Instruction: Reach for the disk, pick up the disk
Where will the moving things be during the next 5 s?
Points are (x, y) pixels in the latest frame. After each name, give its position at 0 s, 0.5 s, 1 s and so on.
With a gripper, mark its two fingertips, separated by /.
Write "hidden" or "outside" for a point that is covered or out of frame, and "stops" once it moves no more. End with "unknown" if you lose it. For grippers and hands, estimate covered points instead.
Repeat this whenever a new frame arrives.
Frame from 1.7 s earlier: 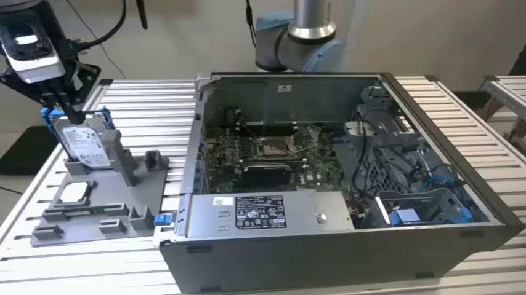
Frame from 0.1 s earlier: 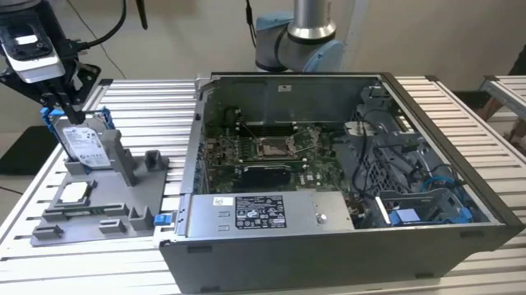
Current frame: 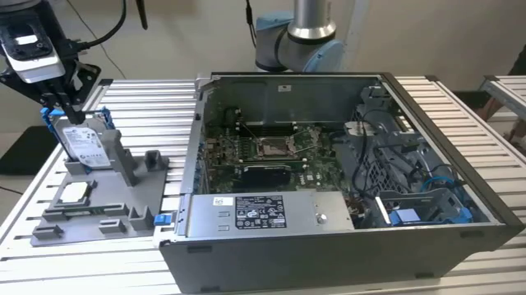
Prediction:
gripper: (81, 128)/(81, 128) (81, 128)/(81, 128) (81, 128)/(81, 128) (83, 123)/(83, 123) (88, 116)/(88, 116) (88, 110)/(88, 110) (84, 107)/(84, 107) (78, 107)/(78, 107) (73, 106)/(73, 106) stops

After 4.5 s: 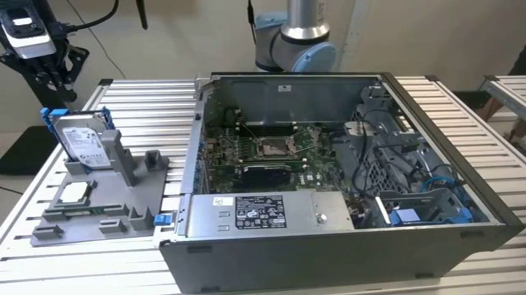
gripper: (72, 106)/(72, 106) (71, 106)/(71, 106) (66, 106)/(66, 106) (61, 107)/(61, 107) (57, 107)/(57, 107) (56, 109)/(56, 109) stops

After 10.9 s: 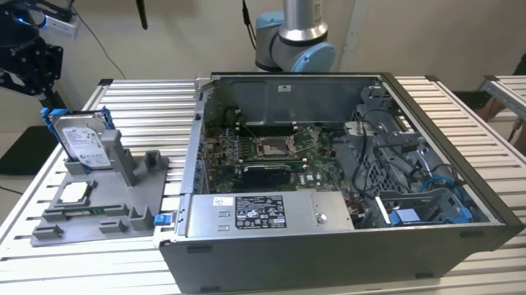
gripper: (55, 114)/(55, 114) (55, 114)/(55, 114) (54, 114)/(54, 114) (55, 114)/(55, 114) (65, 96)/(37, 124) (64, 97)/(39, 126) (64, 98)/(42, 127) (65, 100)/(45, 129) (67, 102)/(48, 131) (68, 103)/(49, 132) (70, 106)/(52, 135)

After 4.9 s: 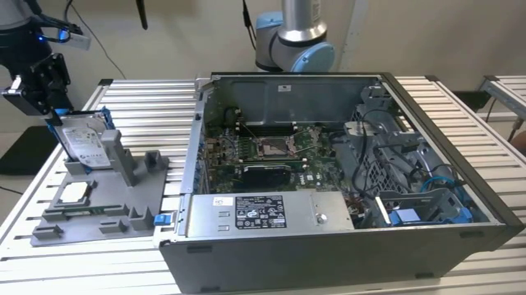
gripper: (70, 106)/(52, 134) (72, 109)/(54, 138) (74, 113)/(57, 142) (76, 116)/(59, 145) (77, 118)/(61, 147) (78, 120)/(62, 149) (79, 121)/(63, 150) stops

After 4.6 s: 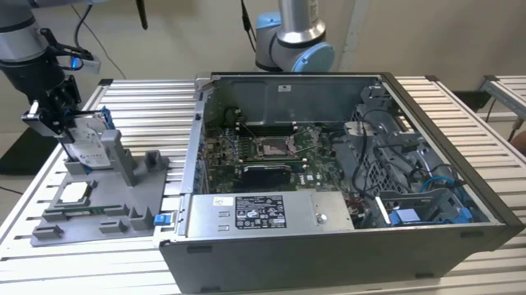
gripper: (81, 122)/(65, 152) (81, 123)/(66, 152) (81, 123)/(66, 152) (82, 123)/(66, 153) (82, 124)/(66, 153) (77, 142)/(77, 142) stops

